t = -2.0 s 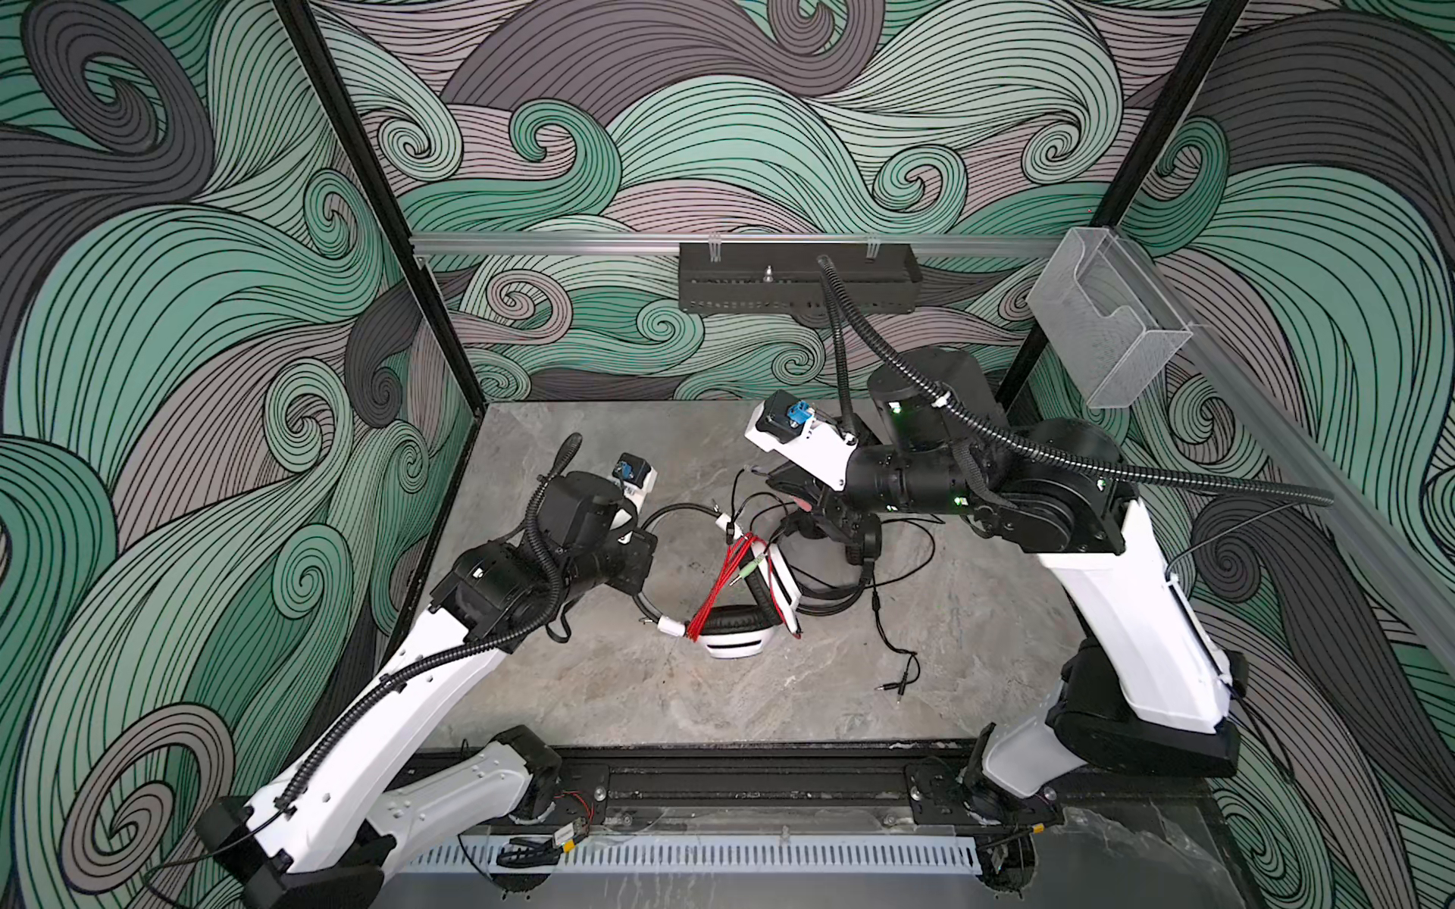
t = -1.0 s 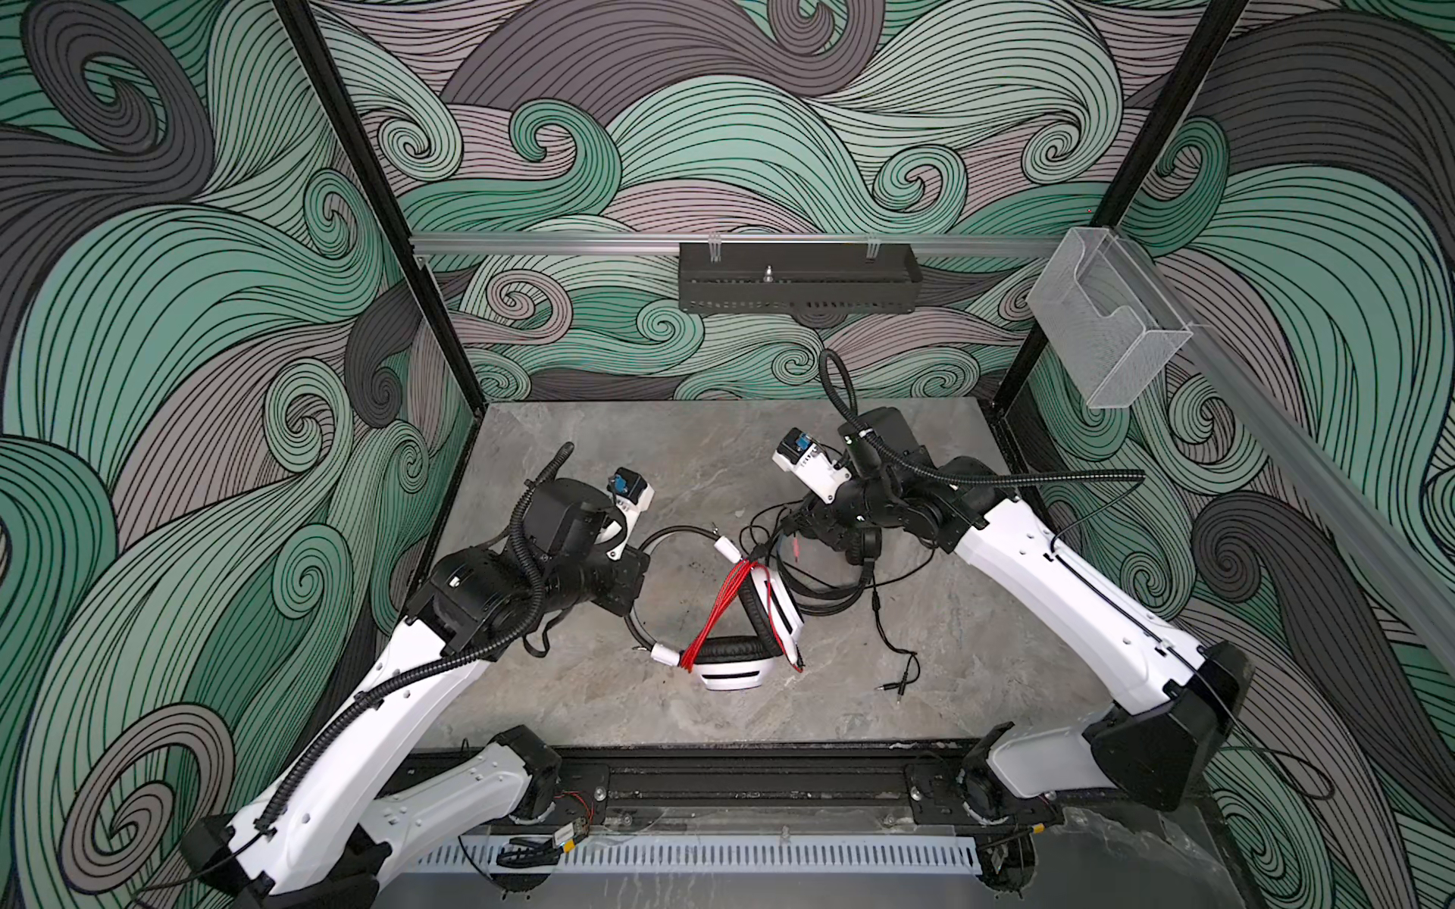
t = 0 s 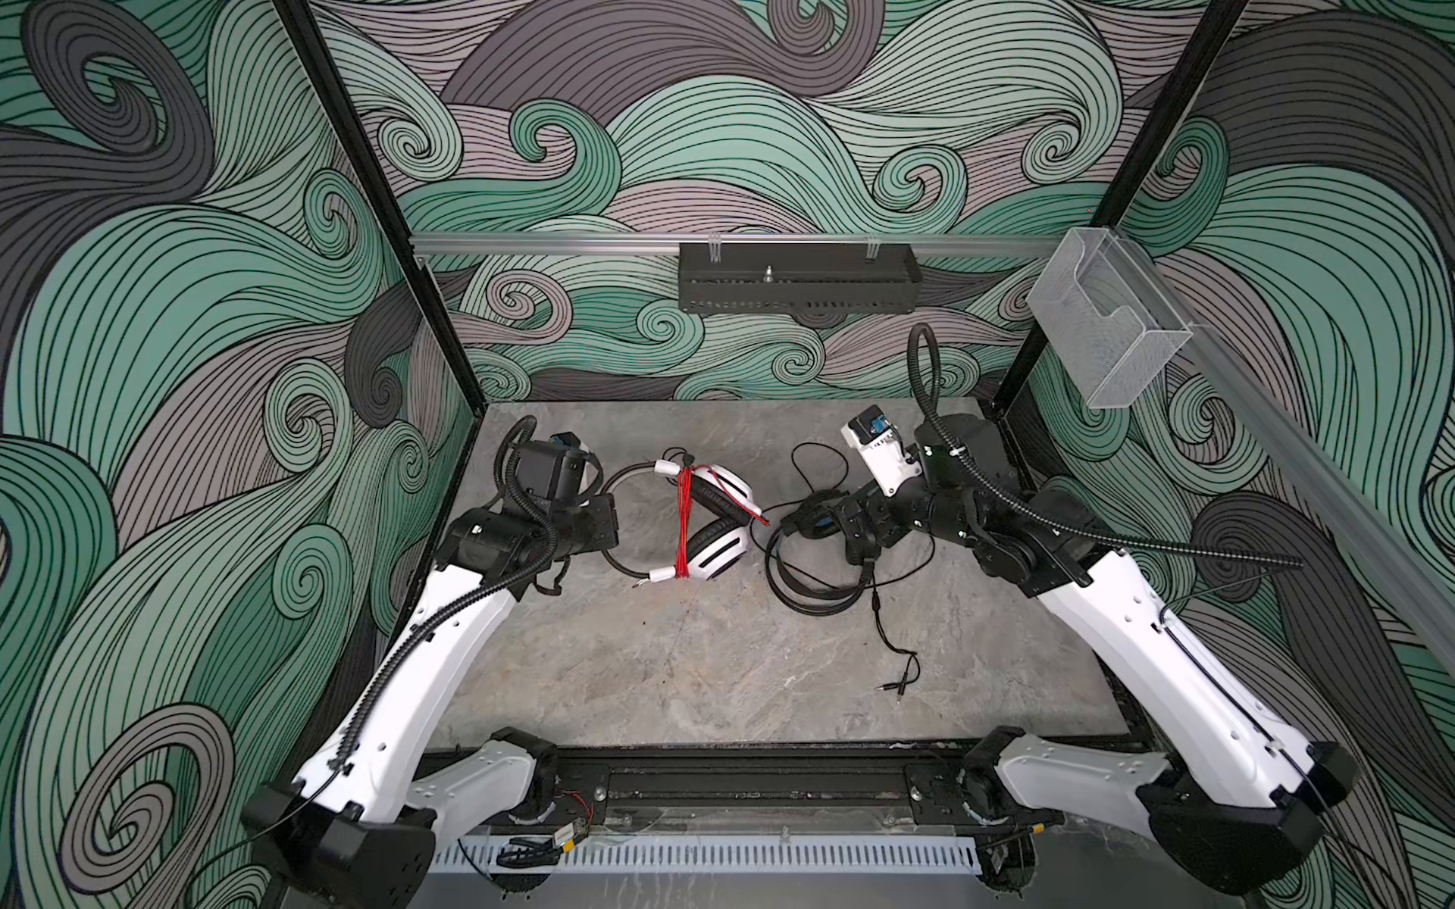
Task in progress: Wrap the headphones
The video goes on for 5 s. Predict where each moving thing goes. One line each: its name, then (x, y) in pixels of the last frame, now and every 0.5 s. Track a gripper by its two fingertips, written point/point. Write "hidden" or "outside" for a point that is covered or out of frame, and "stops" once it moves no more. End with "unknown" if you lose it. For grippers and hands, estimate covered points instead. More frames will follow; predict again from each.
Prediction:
white headphones with red cable: (689, 520) (677, 490) (675, 477) stops
black headphones with blue headband: (823, 552) (823, 552) (823, 552) (823, 552) (823, 552) (823, 552) (823, 552) (803, 580) (765, 602) (746, 607) (746, 607)
robot's left gripper: (604, 519)/(605, 519) (608, 497)/(609, 497) (616, 481)/(618, 481) (611, 472)/(623, 468) (589, 481)/(619, 472) (725, 558)/(766, 551) (758, 605)/(797, 589) (755, 610)/(763, 607) (684, 633)/(685, 633) (645, 611)/(692, 599) (671, 629)/(707, 615)
robot's right gripper: (826, 506)/(879, 466) (833, 523)/(886, 484) (828, 525)/(880, 486) (825, 524)/(877, 486) (830, 515)/(885, 478) (842, 554)/(896, 517) (872, 572)/(928, 532) (886, 581)/(942, 538) (877, 574)/(932, 530) stops

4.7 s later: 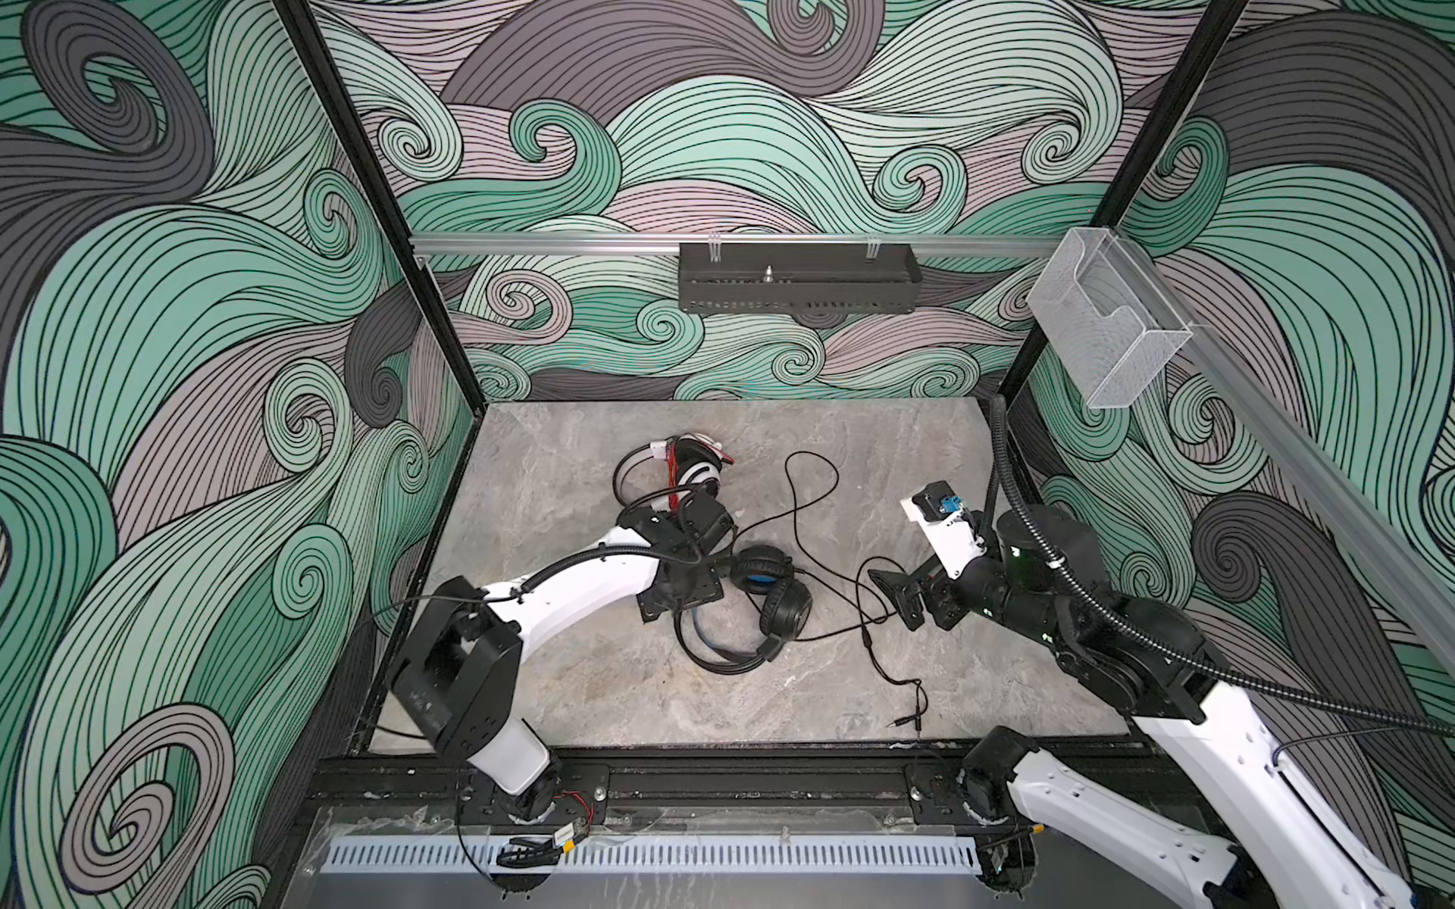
black headphones with blue headband: (746, 607) (750, 606) (757, 598) (752, 563) (756, 508) (779, 491) (787, 478) (779, 471) (764, 472) (772, 524) (782, 573)
robot's left gripper: (661, 609)/(706, 595) (675, 643)/(707, 630) (694, 640)/(696, 640) (671, 546)/(673, 546) (643, 475)/(645, 476) (676, 447)/(678, 448) (668, 425)/(670, 426) (666, 422)/(669, 422) (654, 422)/(656, 423) (679, 478)/(681, 479) (707, 525)/(708, 525)
robot's right gripper: (871, 573)/(924, 528) (870, 584)/(922, 538) (862, 590)/(912, 543) (844, 611)/(887, 563) (838, 633)/(867, 575) (822, 616)/(844, 558) (822, 594)/(832, 562) (817, 594)/(820, 585) (911, 550)/(913, 548) (908, 522)/(909, 519) (823, 526)/(824, 523)

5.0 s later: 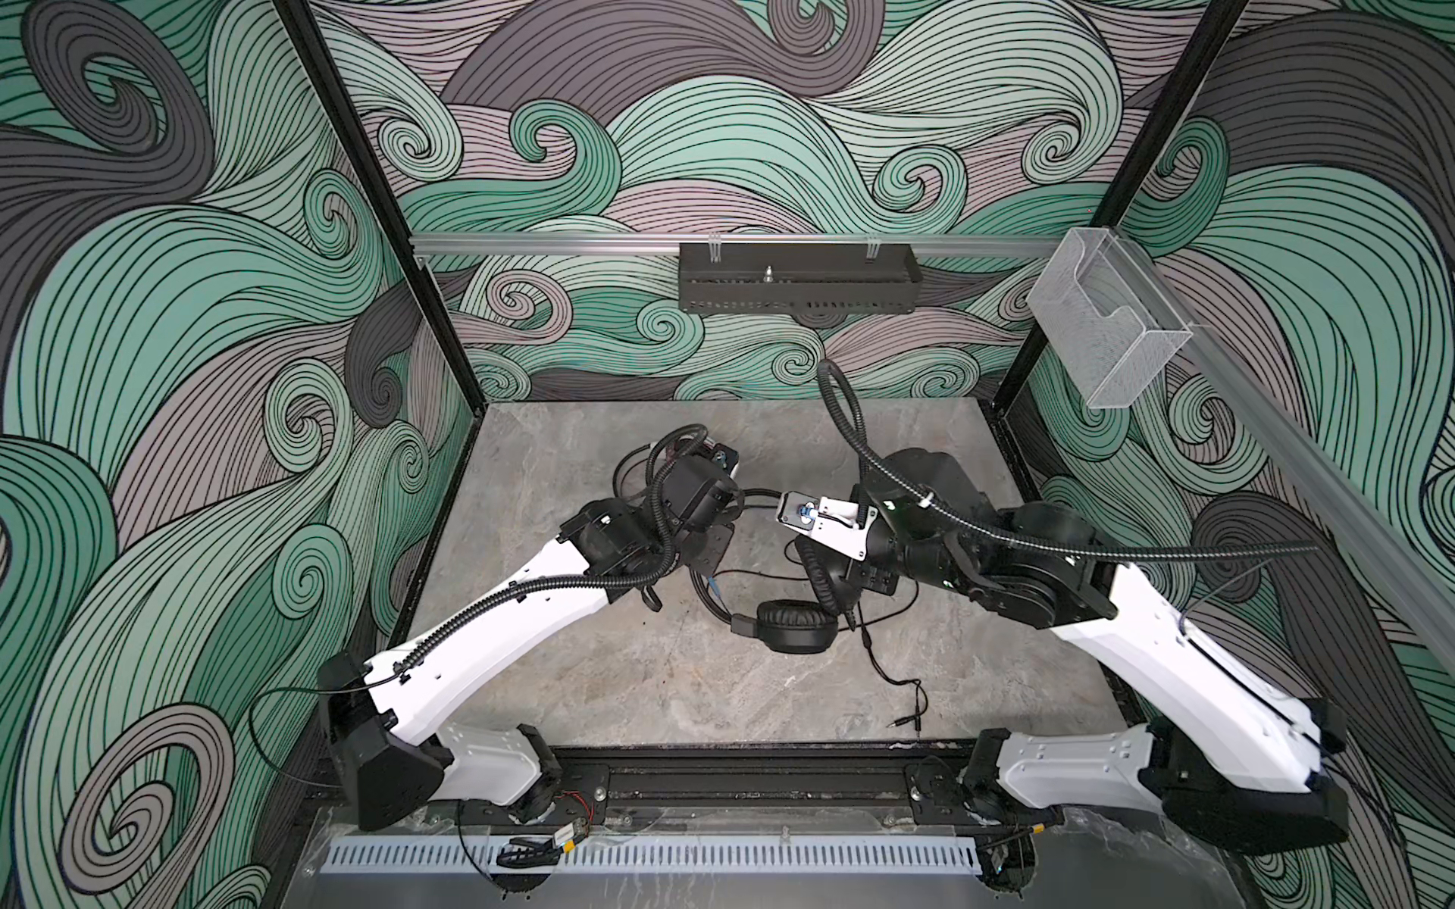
black headphones with blue headband: (782, 573) (793, 585) (799, 594) (803, 606) (807, 634) (810, 628) (816, 601) (826, 588) (833, 582) (843, 548) (854, 498)
robot's left gripper: (707, 525)/(708, 526) (726, 527)/(727, 529) (730, 542)/(732, 543) (730, 548)/(731, 549) (744, 555)/(745, 556) (738, 548)/(740, 549) (736, 517)/(737, 518) (741, 515)/(743, 516) (744, 517)/(746, 518) (754, 479)/(756, 480) (763, 456)/(764, 457)
robot's right gripper: (823, 526)/(824, 523) (805, 518)/(806, 516) (811, 517)/(812, 515) (811, 527)/(816, 516) (809, 509)/(826, 481) (850, 510)/(899, 471) (804, 581)/(837, 535) (794, 556)/(832, 515) (788, 548)/(823, 513) (790, 534)/(813, 514) (795, 555)/(805, 548)

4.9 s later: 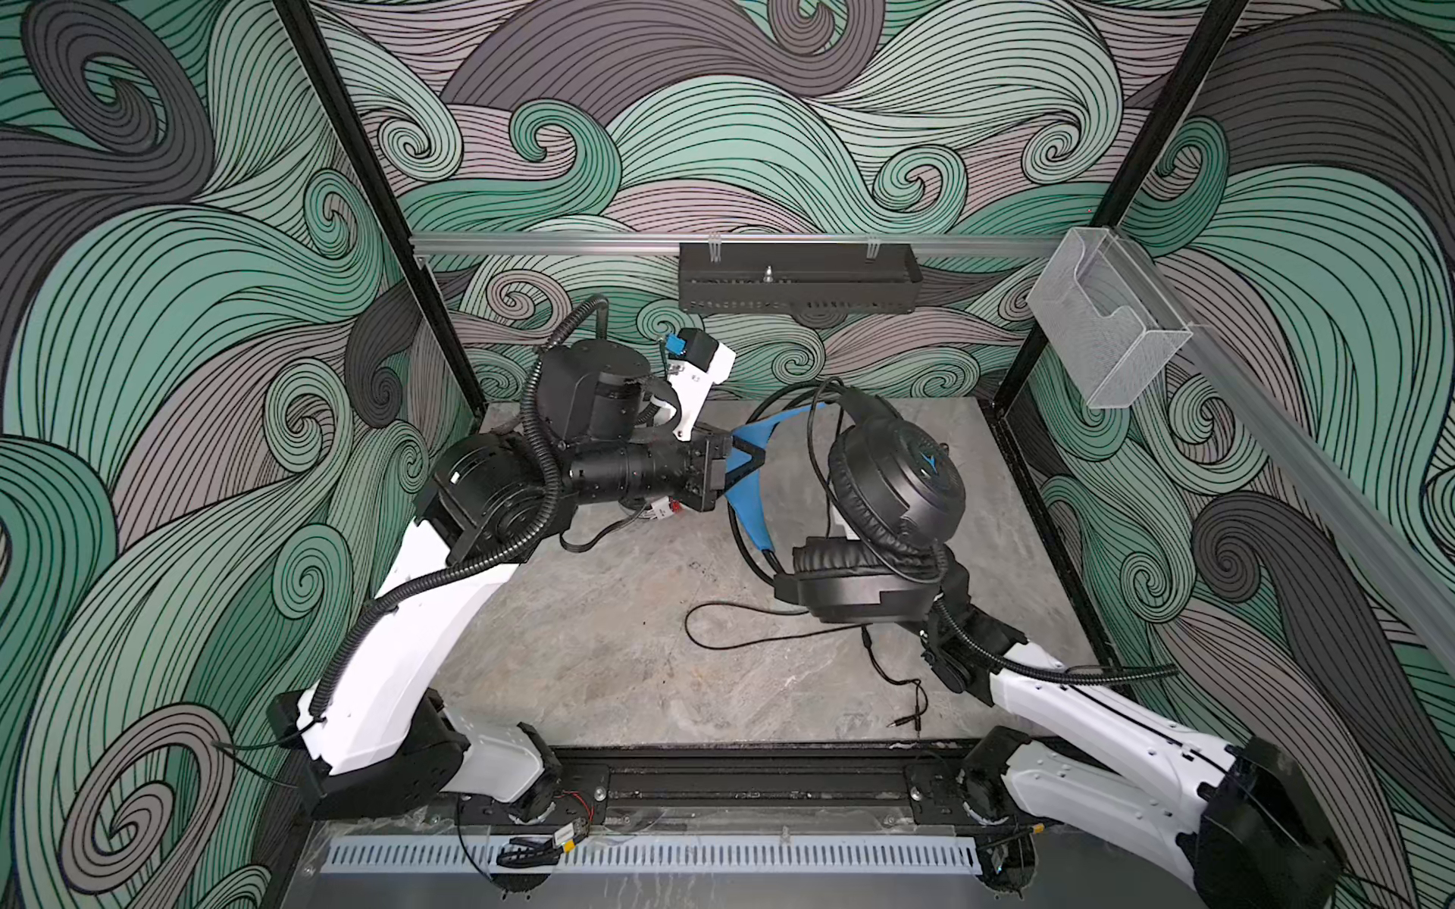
black headphones with blue headband: (852, 504) (862, 473) (789, 393) (755, 478) (760, 564) (743, 586) (745, 601) (768, 593) (798, 564) (794, 511) (768, 446)
robot's left gripper: (760, 457)/(762, 457) (767, 445)/(768, 445) (689, 397)/(691, 397) (654, 455)/(656, 455) (672, 517)/(674, 518) (664, 542)/(666, 543) (670, 535)/(672, 537) (685, 519)/(687, 520) (707, 491)/(709, 492) (710, 462)/(712, 463) (672, 419)/(674, 418)
robot's right gripper: (794, 550)/(806, 541) (797, 557)/(799, 555) (790, 599)/(791, 597) (762, 613)/(763, 611) (781, 560)/(783, 558) (784, 543)/(785, 540) (804, 485)/(808, 475) (807, 490)/(814, 481) (756, 525)/(776, 496) (739, 575)/(750, 558) (756, 595)/(758, 594)

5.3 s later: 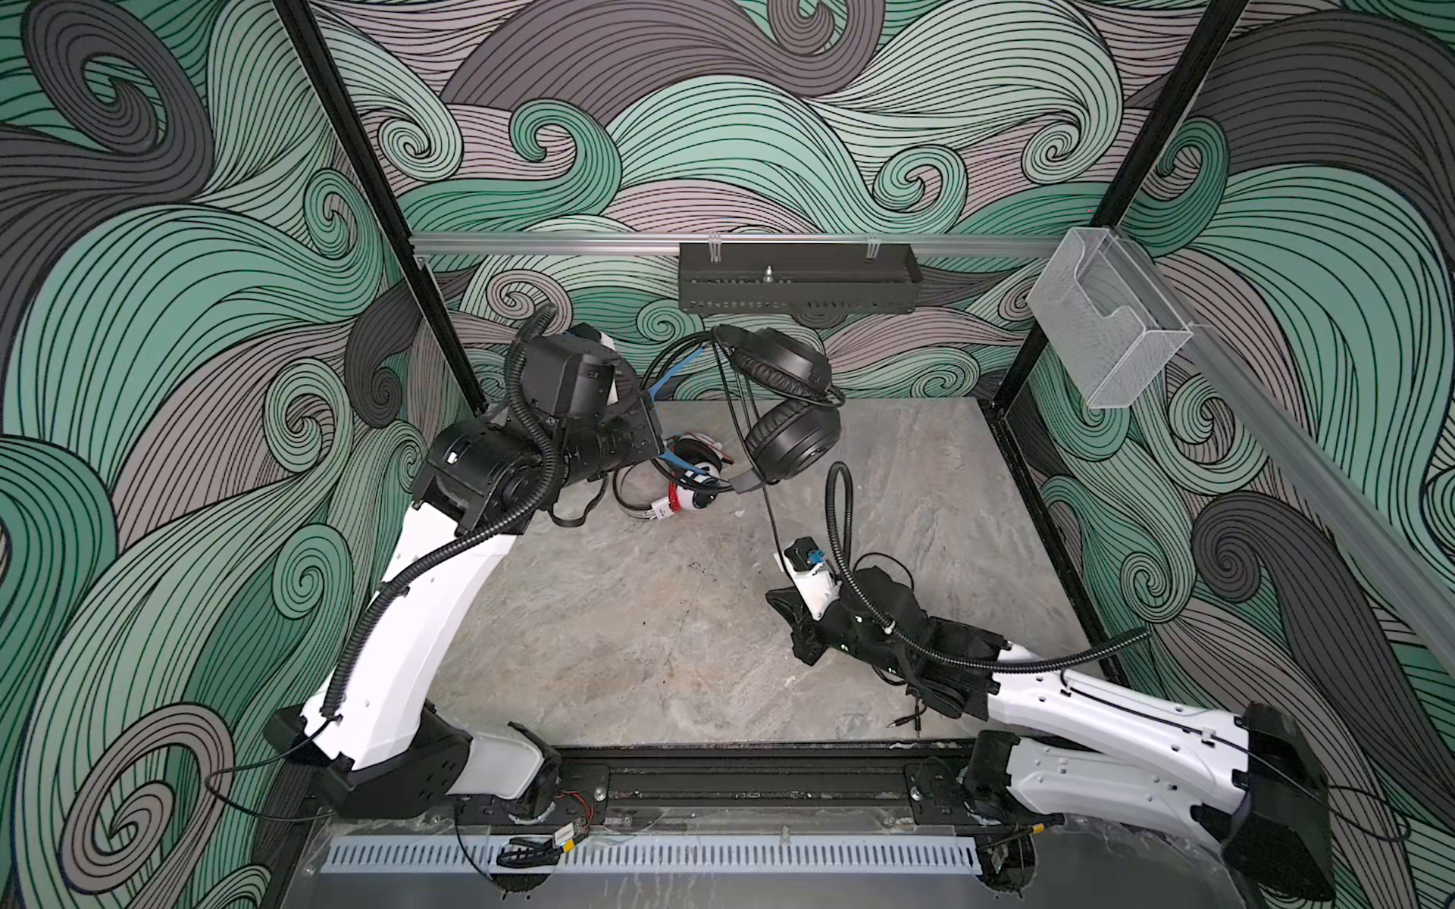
black headphones with blue headband: (753, 407) (751, 476) (743, 530) (739, 557) (732, 584) (722, 595) (719, 608) (743, 600) (768, 574) (780, 558) (785, 554)
robot's left gripper: (650, 423)/(652, 422) (640, 456)/(641, 456) (660, 480)/(662, 481) (667, 492)/(669, 493) (658, 514)/(660, 515) (648, 513)/(650, 514) (654, 521)/(655, 523) (668, 513)/(670, 514) (681, 486)/(683, 488) (686, 475)/(688, 476) (692, 475)/(694, 476)
robot's right gripper: (767, 598)/(768, 597) (746, 619)/(747, 617) (766, 591)/(767, 589) (746, 582)/(746, 579) (752, 568)/(752, 562) (774, 551)/(775, 538) (799, 510)/(803, 498) (807, 517)/(814, 507) (772, 549)/(801, 506) (784, 597)/(810, 548) (771, 586)/(800, 544)

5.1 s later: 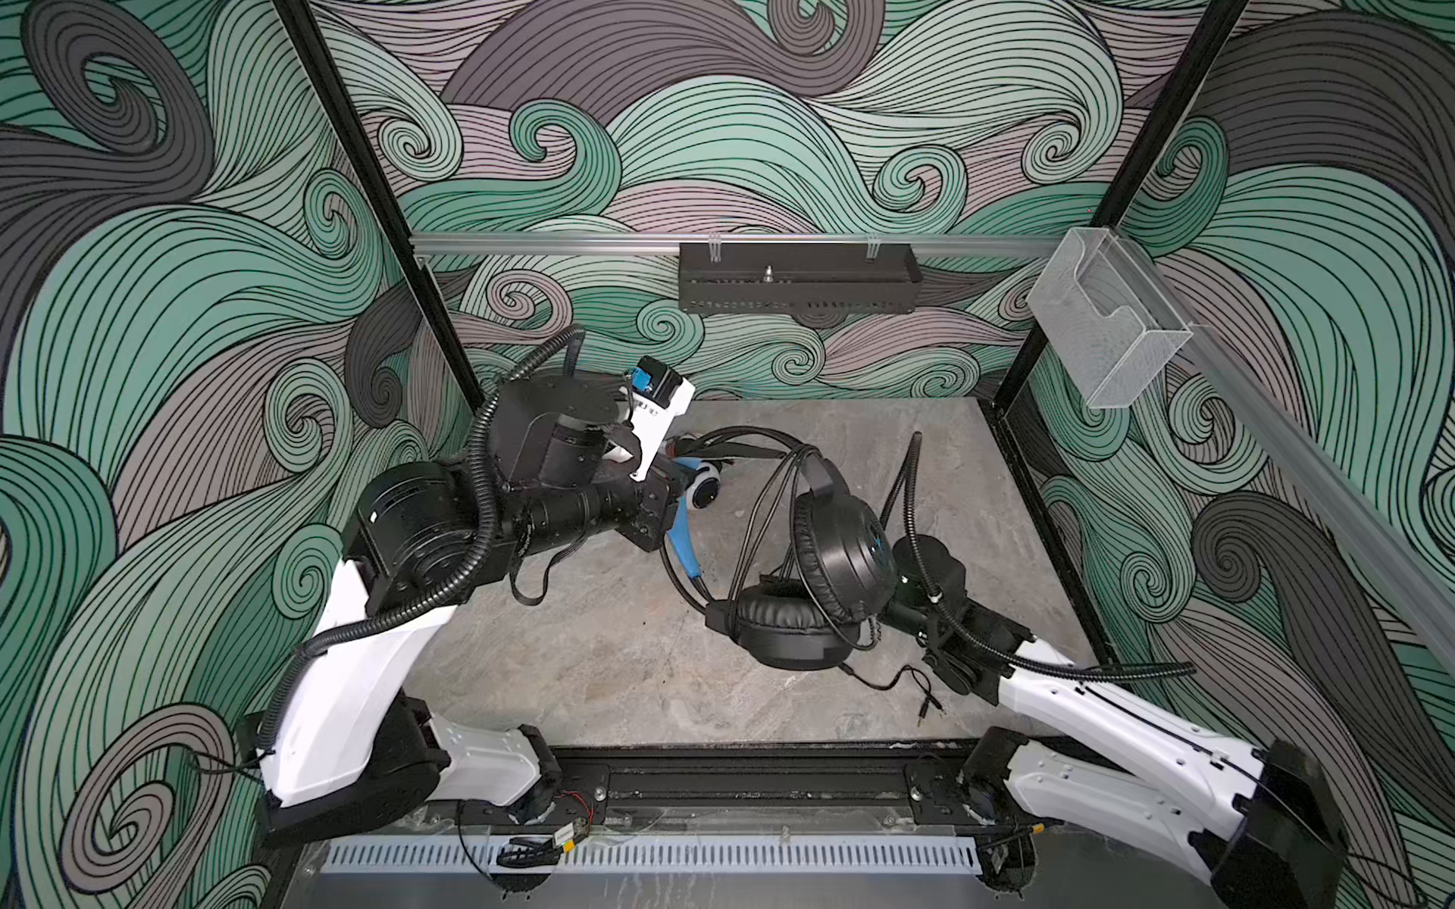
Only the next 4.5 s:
black headphones with blue headband: (787, 554) (800, 539) (802, 505) (808, 495) (801, 480) (759, 422) (718, 420) (712, 533) (707, 619) (721, 650)
robot's left gripper: (692, 475)/(694, 477) (701, 464)/(703, 465) (697, 445)/(698, 446) (700, 448)/(702, 448) (699, 447)/(701, 447) (651, 413)/(652, 413) (620, 419)/(622, 419) (624, 488)/(626, 489) (645, 543)/(647, 545) (667, 577)/(669, 579)
robot's right gripper: (761, 577)/(790, 537) (745, 553)/(765, 529) (761, 574)/(775, 557) (765, 579)/(782, 558) (760, 570)/(762, 568) (761, 604)/(762, 602) (750, 638)/(752, 636) (753, 619)/(754, 616) (767, 589)/(768, 586) (785, 577)/(787, 562)

